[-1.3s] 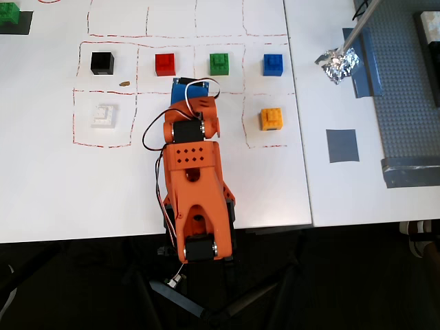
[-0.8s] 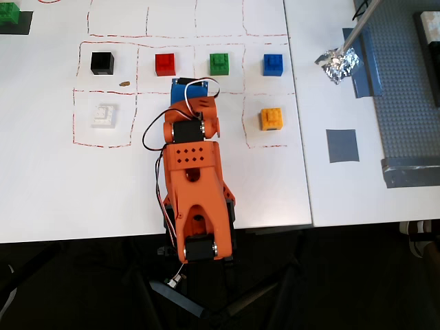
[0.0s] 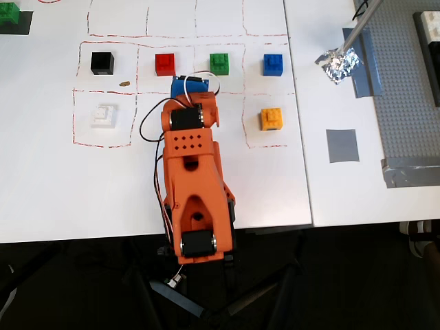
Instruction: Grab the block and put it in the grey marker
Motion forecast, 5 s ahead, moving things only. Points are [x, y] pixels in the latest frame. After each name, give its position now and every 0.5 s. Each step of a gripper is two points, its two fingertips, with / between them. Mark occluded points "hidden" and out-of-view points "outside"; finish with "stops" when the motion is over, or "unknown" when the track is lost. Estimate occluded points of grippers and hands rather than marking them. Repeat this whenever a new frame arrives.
gripper: [190, 92]/[190, 92] [200, 90]/[200, 90] [229, 94]/[229, 94] [247, 102]/[285, 93] [250, 113]/[297, 108] [251, 116]/[292, 112] [253, 127]/[286, 128] [253, 127]/[283, 127] [250, 126]/[267, 125] [262, 113]/[275, 104] [286, 128]/[289, 111]

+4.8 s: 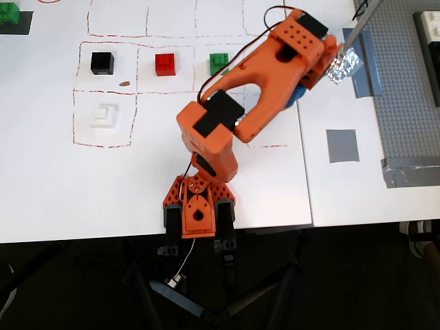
yellow block: hidden hidden [339, 137] [342, 141] [345, 144] hidden [347, 144] stops
gripper: [278, 111]/[284, 95] [307, 137]/[307, 119] [341, 151]/[338, 133] [345, 160]/[341, 142] [350, 159]/[345, 134] [339, 160]/[328, 113] [329, 134]/[328, 129] [282, 74]/[282, 74] [216, 23]/[216, 23] [192, 60]/[192, 60] [193, 82]/[193, 82]

